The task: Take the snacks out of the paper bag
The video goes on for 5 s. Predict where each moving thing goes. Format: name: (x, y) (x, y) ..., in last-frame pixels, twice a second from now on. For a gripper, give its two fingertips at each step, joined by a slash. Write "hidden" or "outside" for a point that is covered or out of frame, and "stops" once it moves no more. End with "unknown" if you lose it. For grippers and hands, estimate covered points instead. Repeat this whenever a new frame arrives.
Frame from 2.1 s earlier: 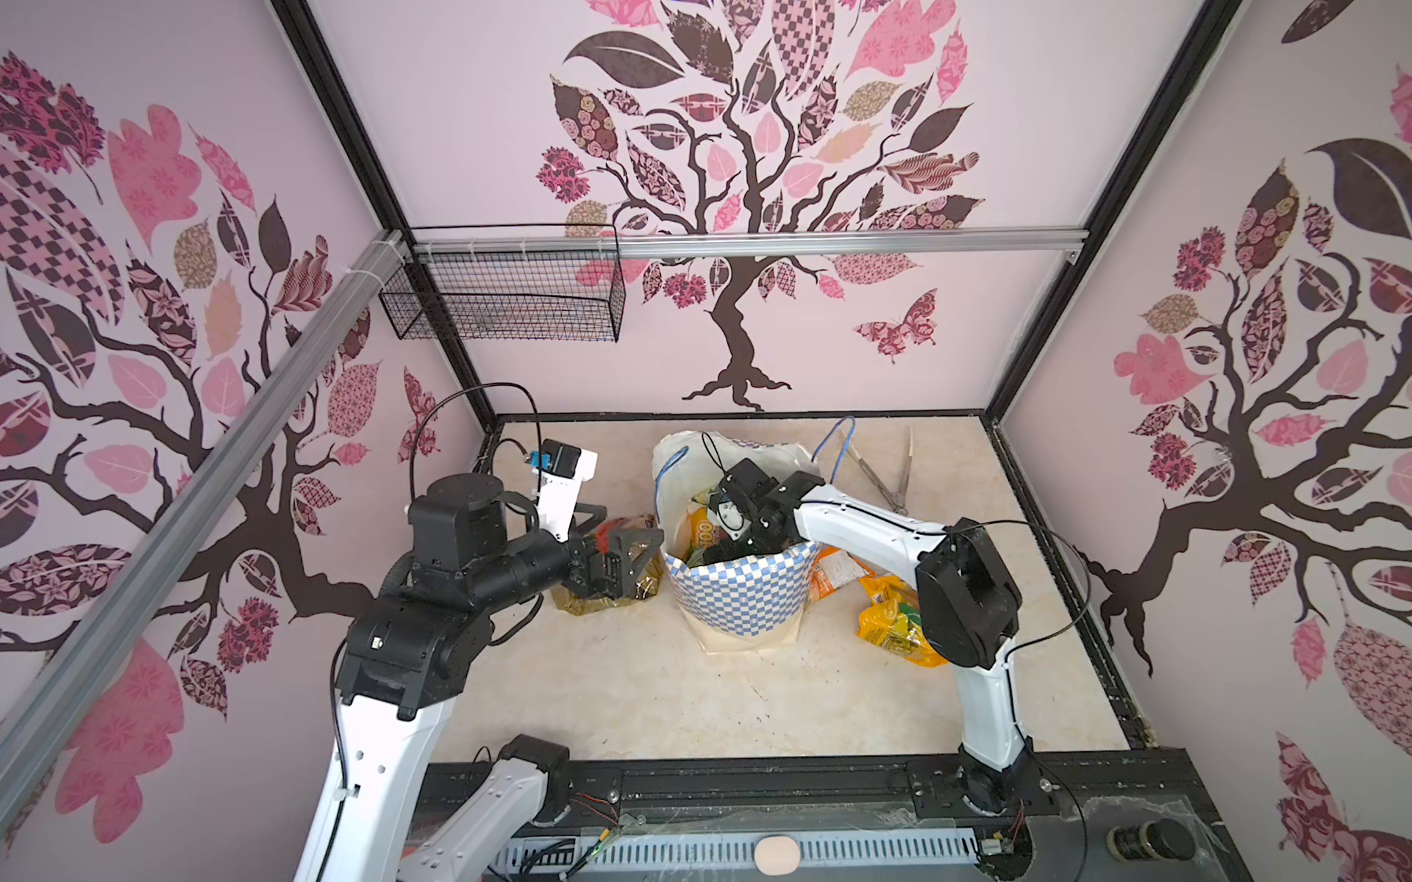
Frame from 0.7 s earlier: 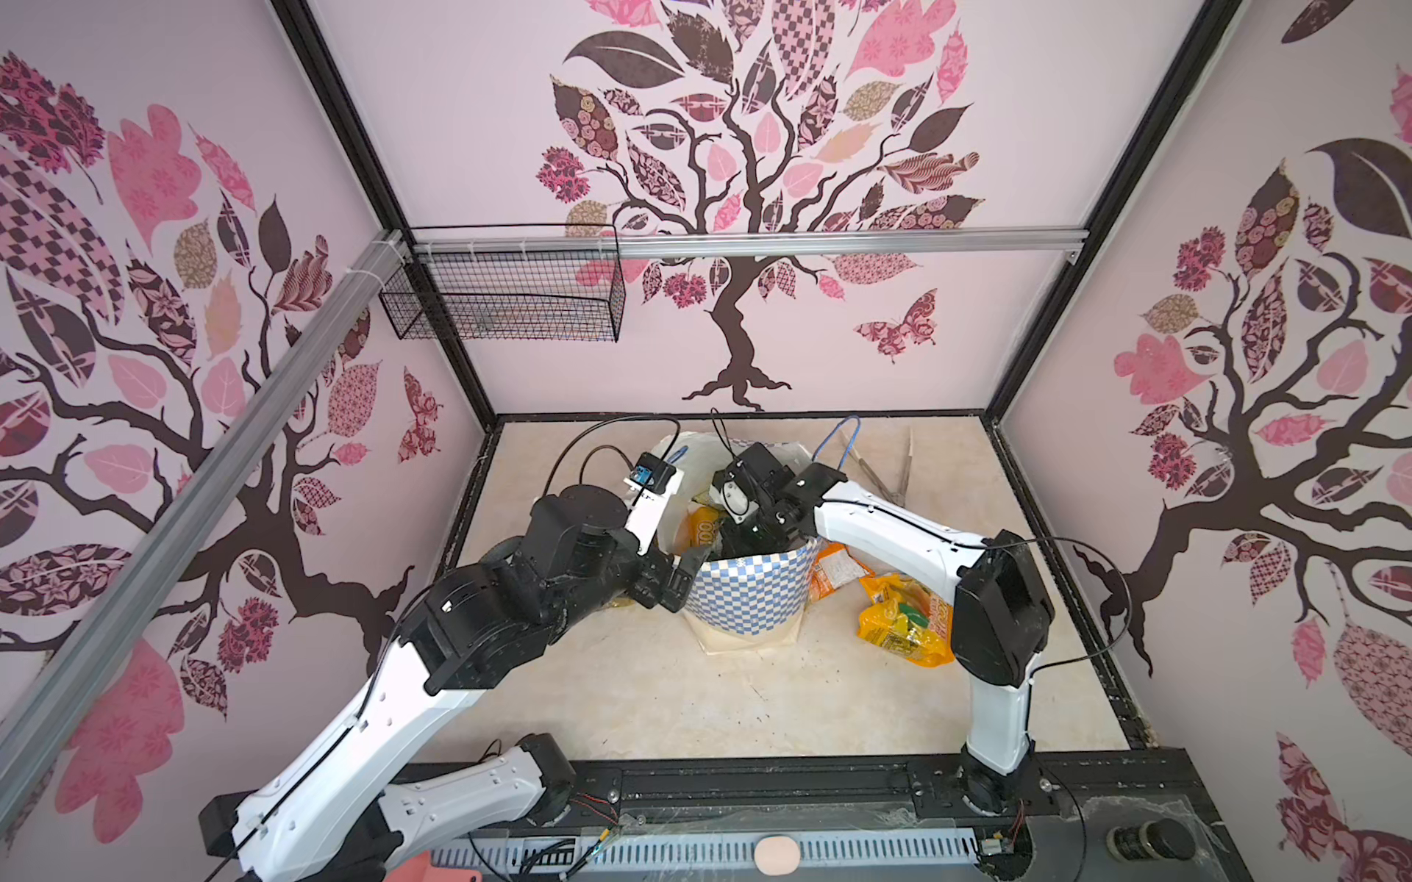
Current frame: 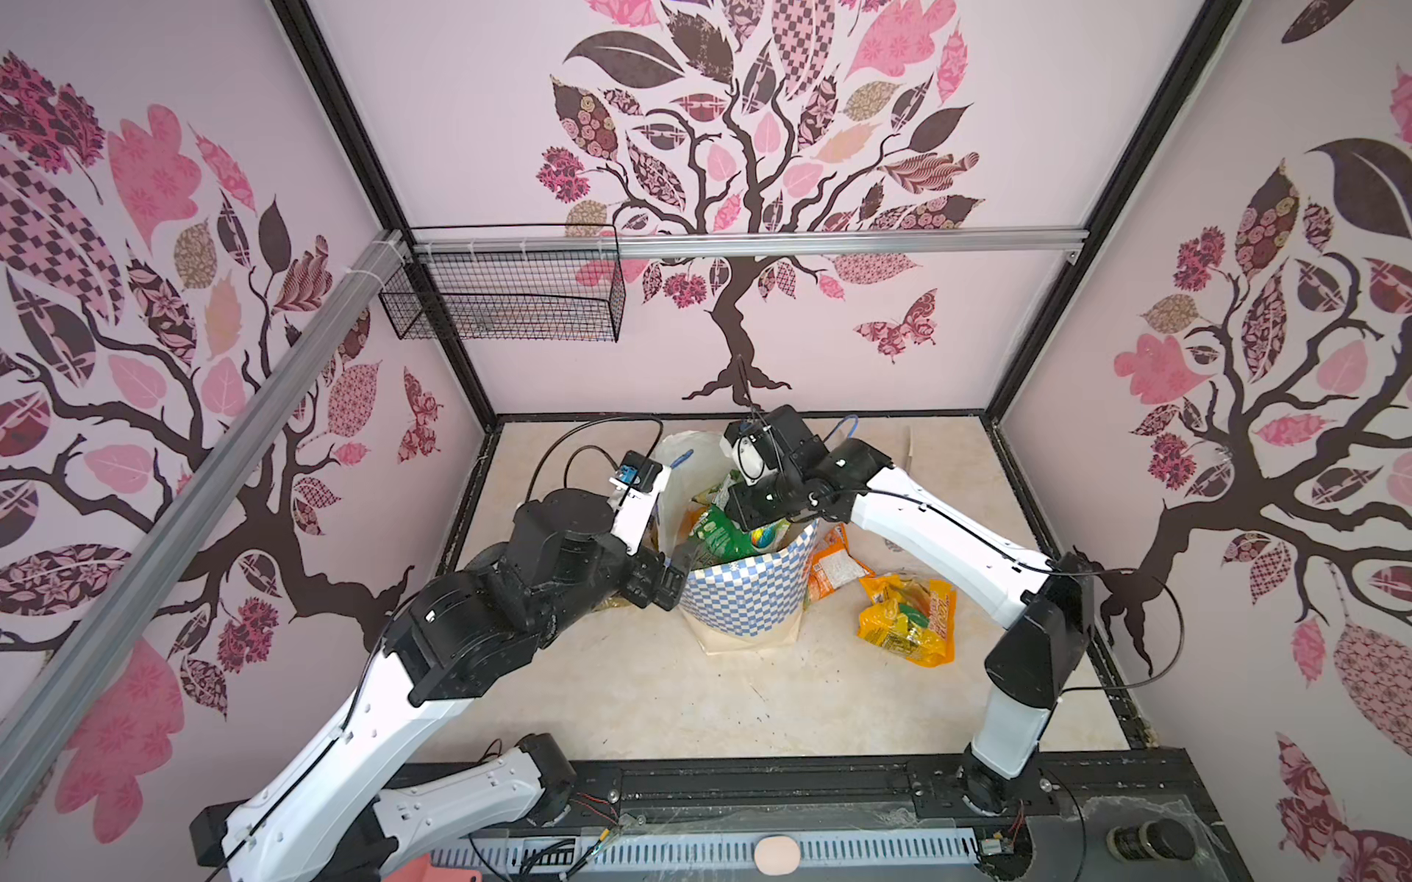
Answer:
green and white snack packet: (728, 534) (734, 516) (752, 456) (889, 457) (889, 565) (854, 650) (851, 640) stops
robot's left gripper: (634, 506)/(698, 544) (635, 505)/(698, 542) (653, 505)/(712, 552) (684, 503)/(736, 559) (707, 498)/(756, 555) (710, 502)/(759, 558) (713, 503)/(761, 557) (707, 503)/(756, 556) (707, 503)/(756, 556) (698, 501)/(749, 553) (665, 492)/(724, 539)
robot's right gripper: (726, 513)/(734, 510) (728, 491)/(736, 488) (757, 432)/(765, 430) (900, 436)/(909, 434) (917, 539)/(926, 538) (852, 626)/(859, 625) (846, 623)/(854, 623) (843, 607)/(873, 608) (844, 564)/(886, 566) (862, 490)/(918, 490) (807, 431)/(855, 418)

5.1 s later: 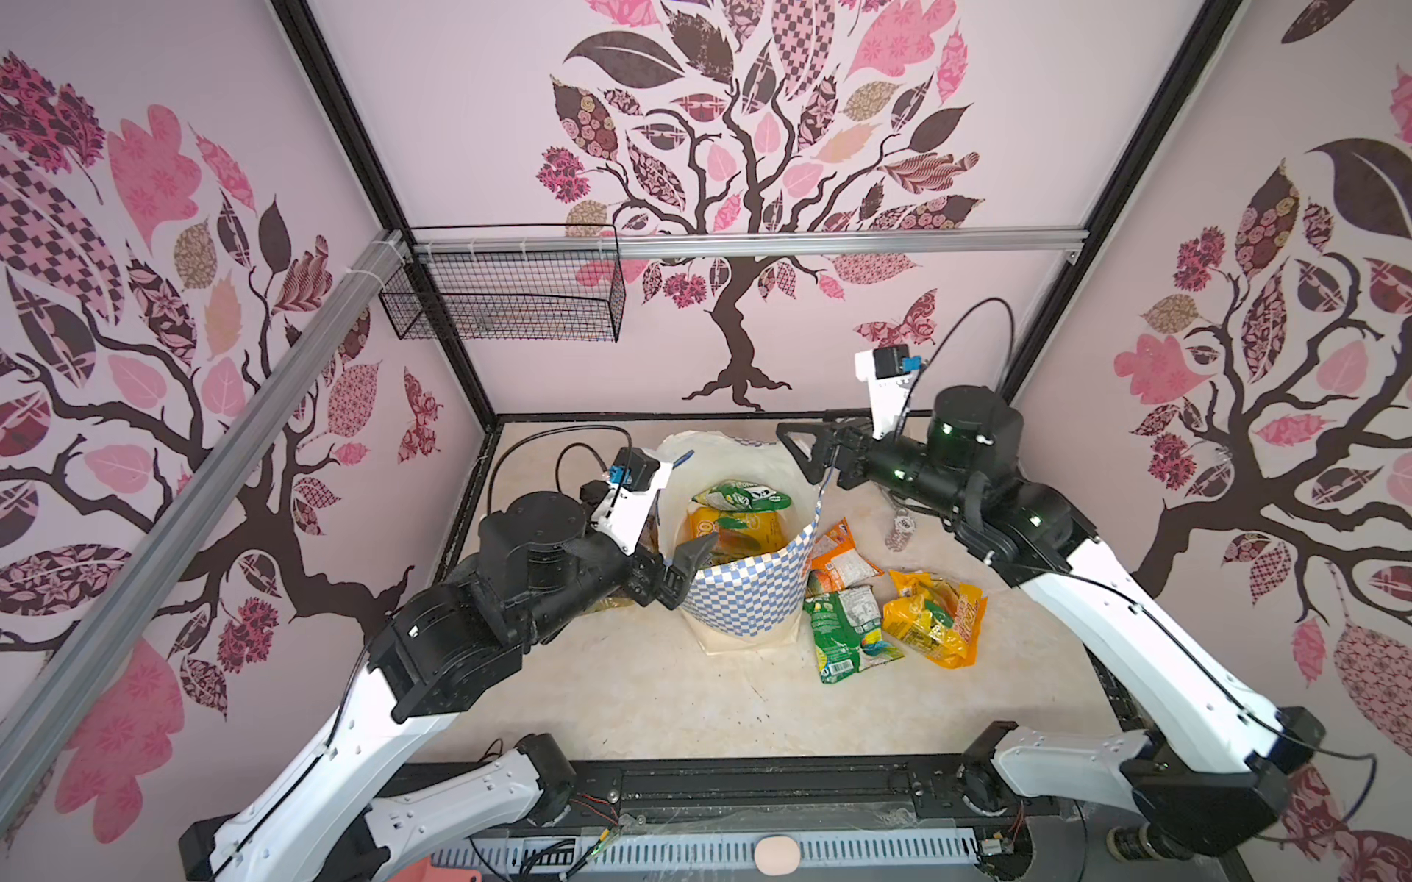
yellow-green Fox's candy packet: hidden hidden hidden hidden hidden hidden hidden (710, 551) (708, 538) (709, 521) (715, 496)
robot's left gripper: (652, 491)/(712, 536) (613, 503)/(678, 543) (607, 509)/(672, 548) (611, 510)/(674, 549) (621, 511)/(683, 551) stops
robot's right gripper: (777, 429)/(823, 416) (689, 483)/(737, 462) (691, 527)/(736, 505) (703, 562)/(747, 540) (706, 582)/(748, 559) (711, 580)/(742, 564) (719, 574)/(726, 571) (721, 565)/(725, 563) (716, 533)/(720, 531) (717, 505)/(722, 503) (723, 478)/(728, 476)

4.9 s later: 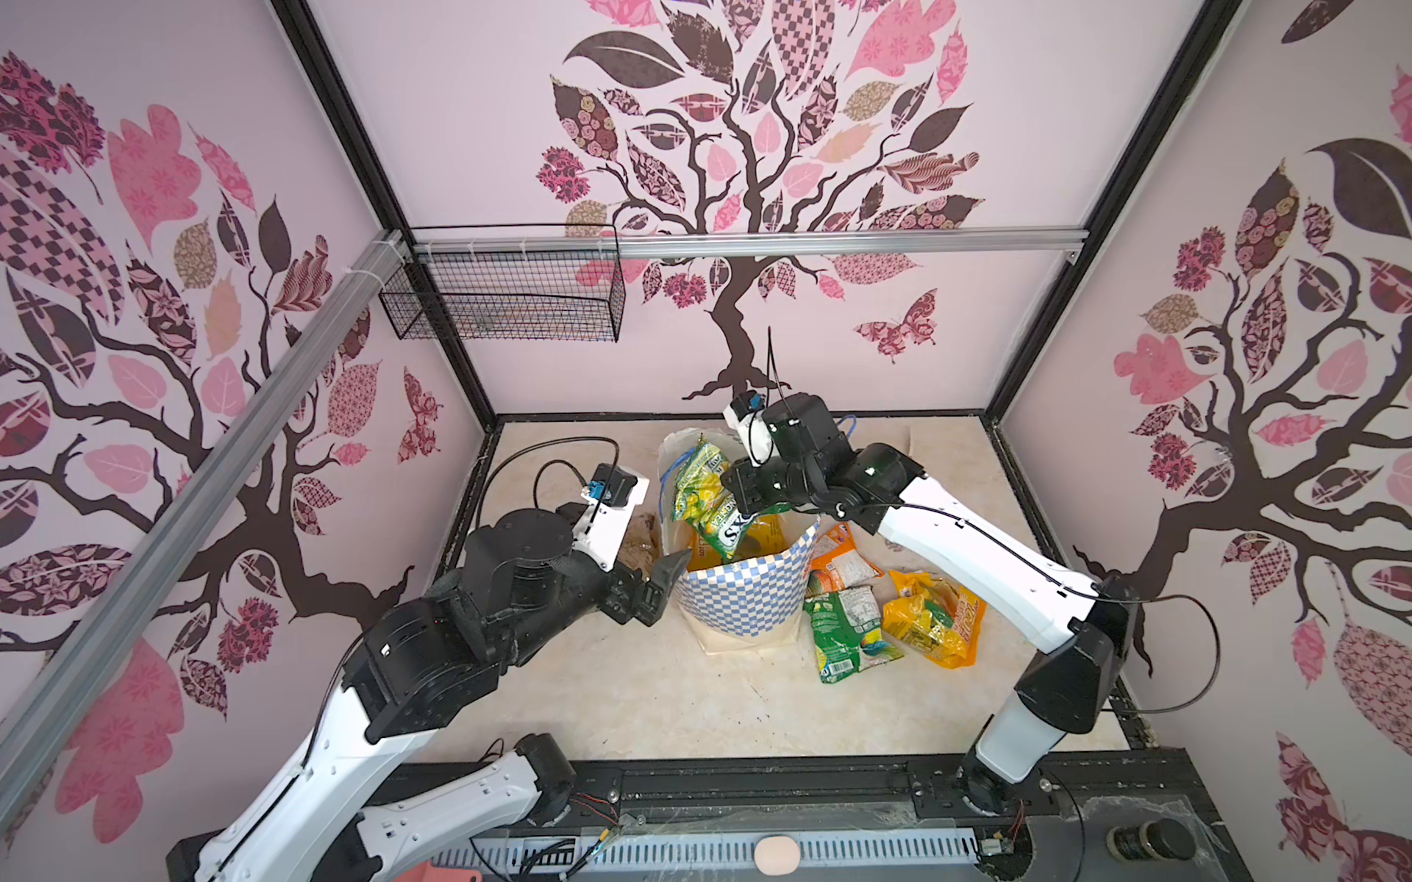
yellow-green Fox's candy packet: (713, 501) (731, 464) (793, 402) (924, 364) (931, 399) (849, 461) (832, 487) stops
robot's left gripper: (625, 513)/(686, 553) (631, 513)/(692, 553) (645, 518)/(703, 561) (659, 525)/(713, 574) (683, 528)/(733, 578) (688, 534)/(737, 582) (687, 544)/(736, 590) (681, 544)/(731, 589) (675, 541)/(726, 587) (666, 528)/(721, 573) (654, 514)/(712, 556)
robot's right gripper: (722, 480)/(727, 478) (739, 449)/(744, 447) (808, 389)/(814, 388) (945, 359)/(952, 361) (952, 395)/(957, 398) (869, 456)/(872, 459) (846, 482)/(849, 485) (833, 473)/(862, 497) (850, 431)/(884, 462) (873, 402)/(902, 430) (873, 363)/(898, 378)

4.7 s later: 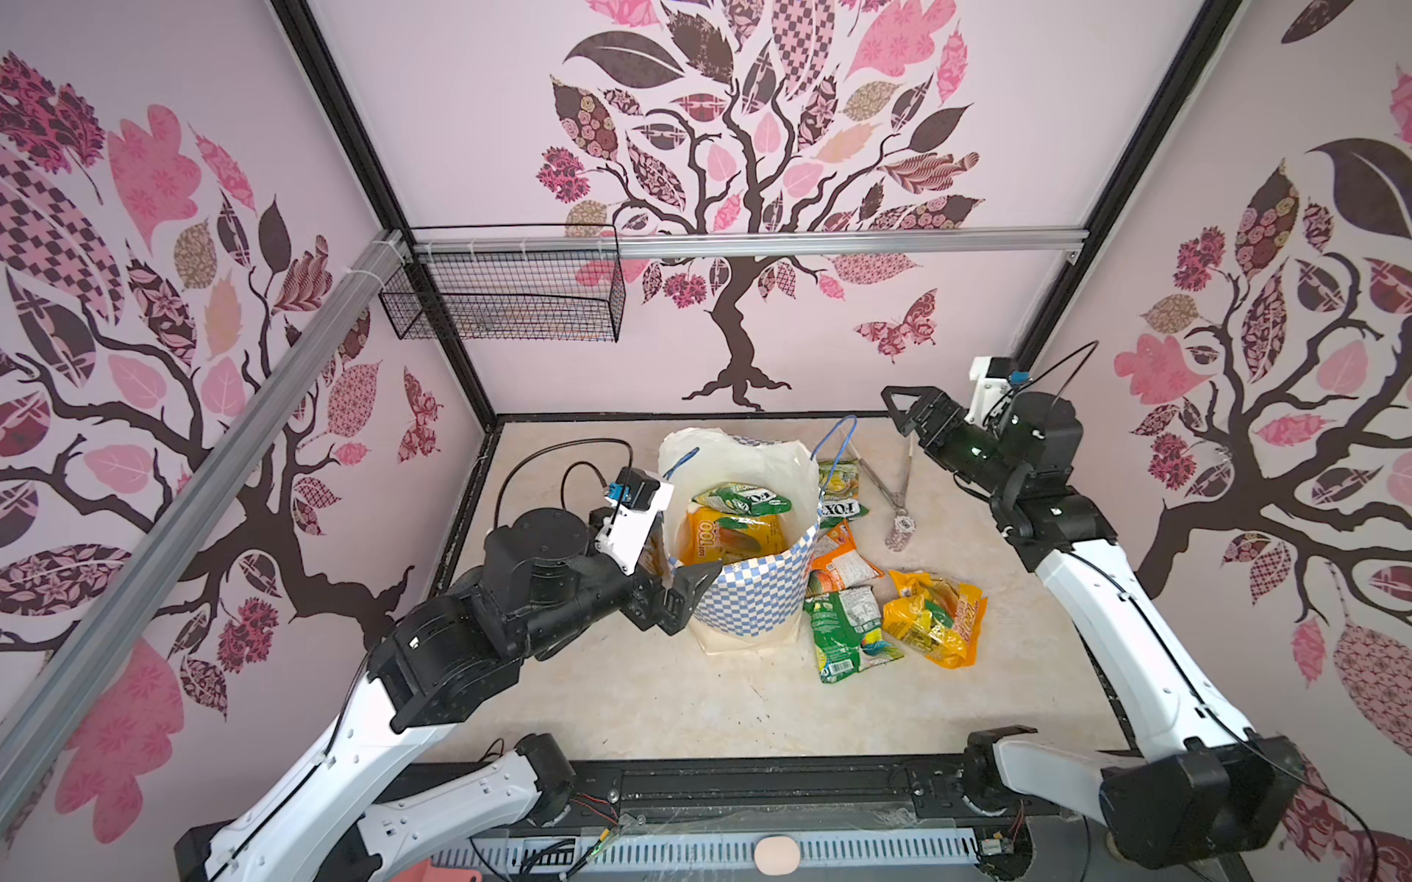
robot's left gripper: (662, 523)/(718, 566) (652, 513)/(710, 554) (642, 506)/(703, 544) (631, 503)/(695, 537) stops
robot's right gripper: (884, 391)/(911, 416) (859, 366)/(883, 374) (791, 399)/(823, 383) (721, 465)/(763, 434) (724, 510)/(768, 479) (728, 541)/(771, 511) (733, 571)/(774, 540) (732, 591)/(771, 560) (740, 583)/(761, 567) (748, 575)/(749, 574) (744, 571)/(745, 570)

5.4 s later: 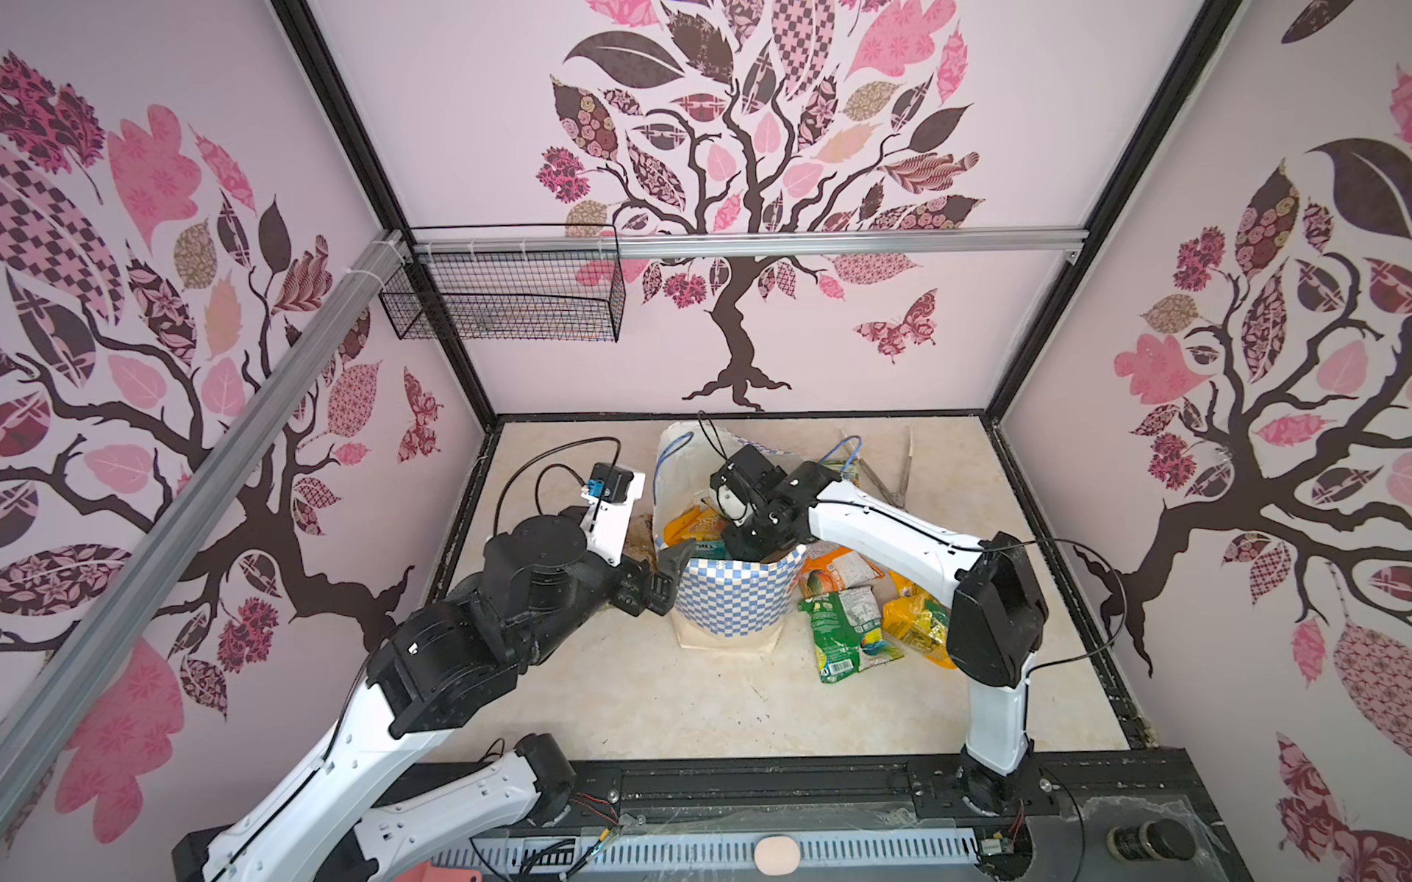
teal snack packet: (717, 556) (715, 547) (715, 527) (724, 501) (728, 485) (752, 417) (874, 418) (936, 457) (905, 542) (839, 625) (807, 666)
robot's left gripper: (626, 512)/(691, 543) (625, 512)/(690, 544) (624, 512)/(689, 544) (623, 512)/(688, 544) (622, 513)/(687, 544) (628, 515)/(691, 549) (673, 531)/(723, 583) (705, 542)/(745, 605) (701, 545)/(741, 607) (671, 546)/(712, 610) (671, 539)/(713, 602)
robot's right gripper: (739, 550)/(741, 549) (741, 538)/(742, 537) (734, 513)/(735, 512) (736, 479)/(737, 478) (741, 461)/(743, 460) (784, 394)/(786, 394) (921, 365)/(923, 364) (993, 429)/(996, 430) (934, 520)/(936, 520) (847, 619)/(849, 618) (827, 651)/(828, 650)

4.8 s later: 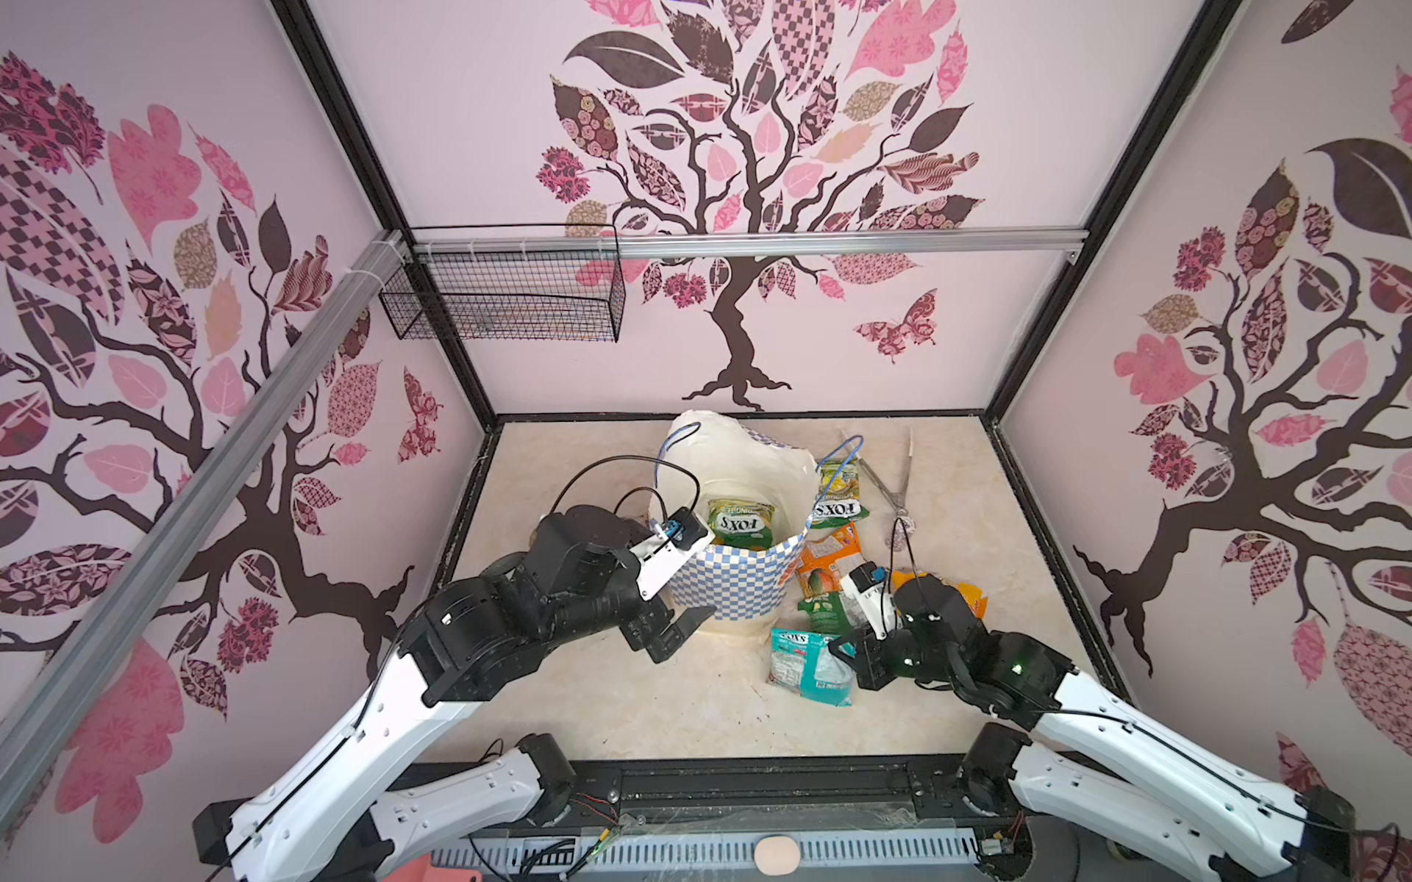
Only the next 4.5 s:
robot's left gripper: (669, 546)/(710, 609) (672, 535)/(715, 597) (670, 532)/(715, 593) (665, 524)/(713, 583) (637, 508)/(694, 562) (616, 504)/(678, 555) (602, 509)/(665, 557) stops
robot's right gripper: (830, 647)/(831, 647) (825, 641)/(826, 640) (819, 638)/(831, 637) (820, 602)/(863, 600) (860, 506)/(918, 503) (808, 428)/(865, 400) (714, 483)/(763, 450) (704, 536)/(747, 505) (701, 563)/(741, 534) (695, 573)/(735, 548)

